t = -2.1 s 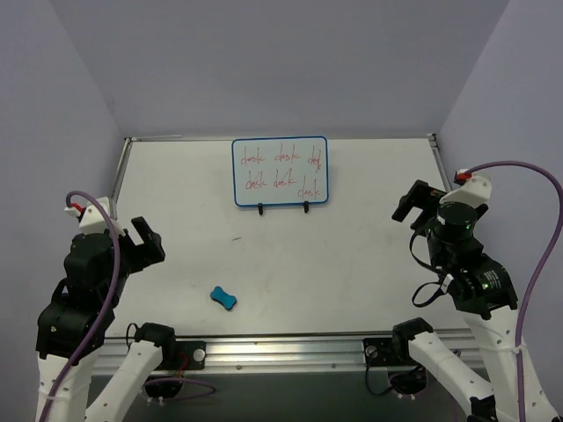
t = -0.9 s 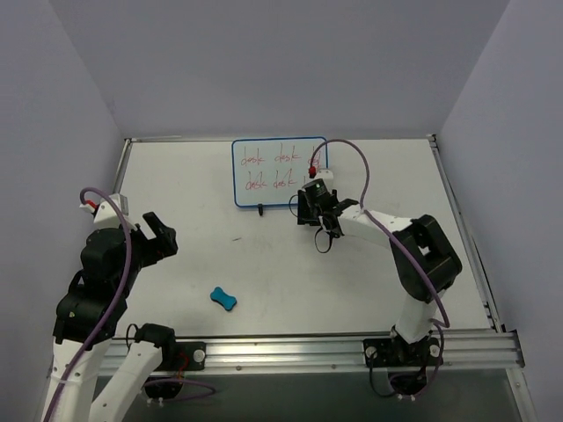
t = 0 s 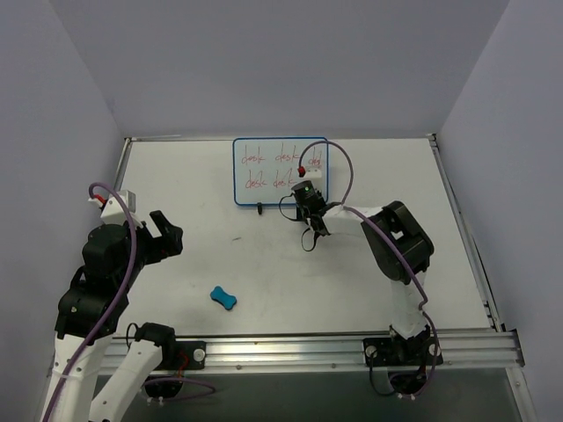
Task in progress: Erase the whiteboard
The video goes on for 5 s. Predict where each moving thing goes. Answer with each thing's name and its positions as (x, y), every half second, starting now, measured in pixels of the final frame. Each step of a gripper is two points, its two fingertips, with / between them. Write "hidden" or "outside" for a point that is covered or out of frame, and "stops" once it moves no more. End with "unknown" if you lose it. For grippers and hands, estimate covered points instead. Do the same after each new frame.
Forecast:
blue-framed whiteboard: (281, 171) (279, 198) (282, 210) stops
blue bone-shaped eraser: (223, 298) (223, 298) (223, 298) hidden hidden hidden hidden (324, 215) (349, 224) (345, 228) (336, 228)
robot's left gripper: (149, 237)/(181, 229) (151, 235)/(183, 228) (152, 234)/(184, 228) (144, 236)/(177, 227) (120, 246)/(153, 232) (123, 244)/(156, 230) (139, 236)/(170, 226) (212, 182)/(235, 180) (218, 162)/(229, 162) (236, 172)/(242, 174) (246, 177)/(247, 178)
robot's right gripper: (303, 208)/(304, 208) (301, 241)/(303, 241) (303, 252)/(324, 251) (250, 252)/(272, 241) (215, 303)/(230, 285) (219, 303)/(226, 294) (234, 278)/(238, 273) (336, 215)/(343, 214) (349, 232)/(355, 230) (341, 236)/(347, 234) (332, 237)/(338, 234)

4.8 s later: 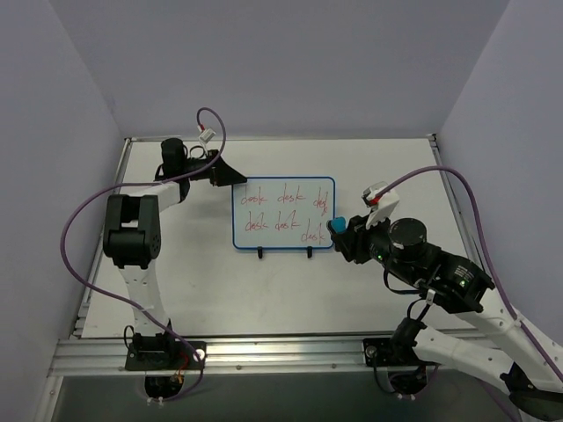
blue bone-shaped eraser: (338, 228) (334, 229) (328, 229) (316, 226) (297, 220) hidden hidden hidden hidden hidden hidden
robot's right gripper: (334, 236)/(340, 233) (332, 237)/(338, 234) (324, 237)/(330, 234) (316, 236)/(322, 233) (295, 227)/(301, 225) (285, 205)/(291, 204) (250, 207)/(257, 206) (244, 203)/(250, 202) (242, 200)/(248, 200) (261, 195)/(267, 195) (261, 187)/(267, 188)

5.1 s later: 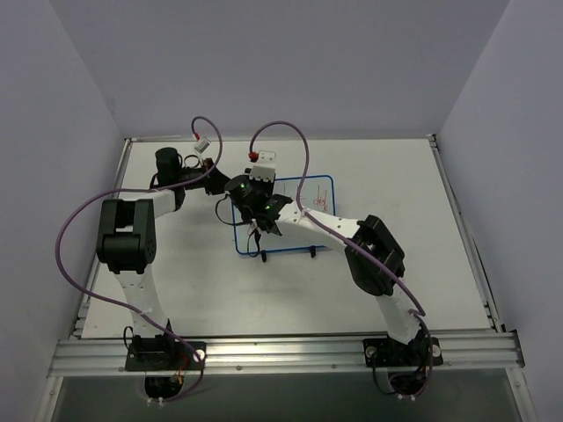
robot's right gripper: (255, 185)/(261, 186) (247, 182)/(253, 183) (244, 182)/(250, 183) (244, 213)/(250, 214) (234, 207)/(240, 208) (274, 197)/(280, 199) (254, 191)/(260, 191) (291, 189)/(297, 189) (288, 182)/(294, 183) (276, 203)/(282, 204) (309, 196)/(315, 198)

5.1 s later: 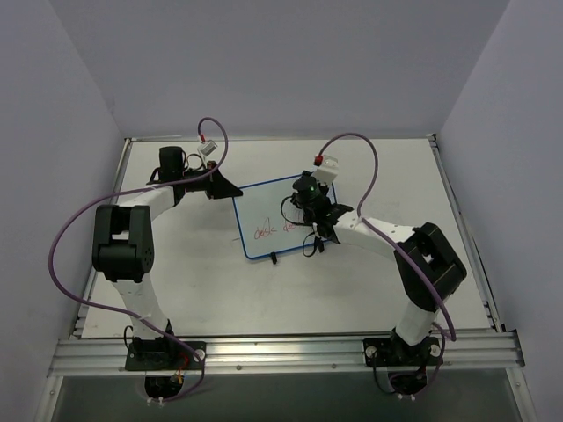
blue bone-shaped eraser: hidden hidden hidden hidden hidden hidden hidden (332, 214) hidden (335, 213) (319, 218)
robot's right gripper: (298, 189)/(304, 191) (302, 181)/(307, 183) (325, 198)/(330, 200) (315, 169)/(320, 171) (330, 208)/(335, 211) (317, 171)/(322, 173) (334, 197)/(339, 199) (312, 223)/(318, 224) (297, 222)/(302, 223) (333, 216)/(337, 219) (323, 223)/(327, 225)

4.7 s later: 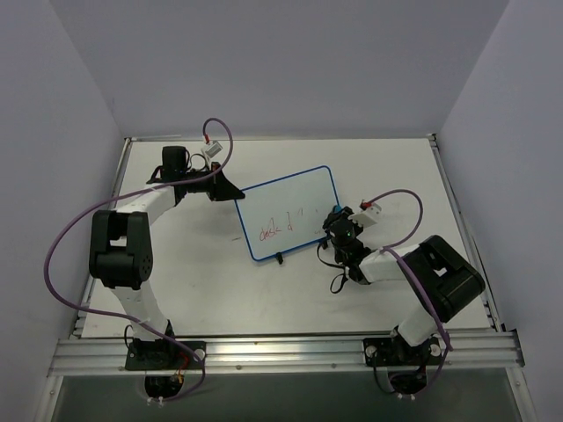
blue bone-shaped eraser: (336, 213) (307, 221) (310, 219) (336, 213) (339, 214) (340, 215) (332, 206) (334, 211) (338, 216) (324, 202) (273, 214)
robot's right gripper: (332, 216)/(336, 219) (298, 225)/(304, 226) (311, 221)/(315, 223) (332, 216)/(336, 219) (336, 219)/(339, 222) (335, 217)/(338, 221) (320, 207)/(324, 210) (325, 218)/(329, 221) (332, 218)/(335, 222) (324, 206)/(328, 209) (257, 221)/(262, 221)

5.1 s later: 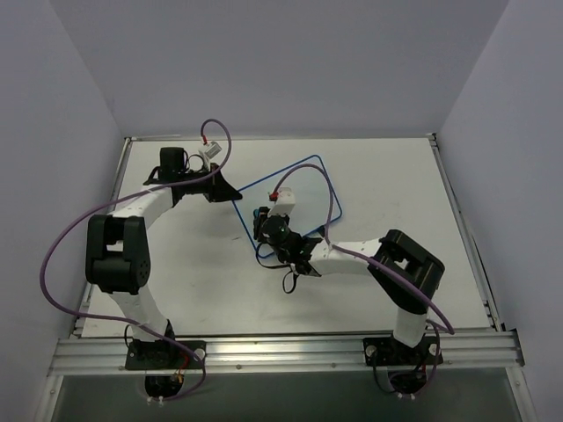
blue bone-shaped eraser: (261, 217) hidden hidden (285, 214) (267, 225) (288, 220) (264, 237) (299, 199) (275, 213) (305, 200) (301, 214)
robot's right gripper: (258, 221)/(263, 220) (306, 208)/(311, 209) (257, 230)/(263, 228) (293, 208)/(298, 208) (253, 240)/(258, 238) (302, 215)/(308, 216) (258, 243)/(263, 242) (300, 202)/(305, 202) (268, 217)/(273, 216) (305, 206)/(310, 206) (284, 222)/(290, 222)

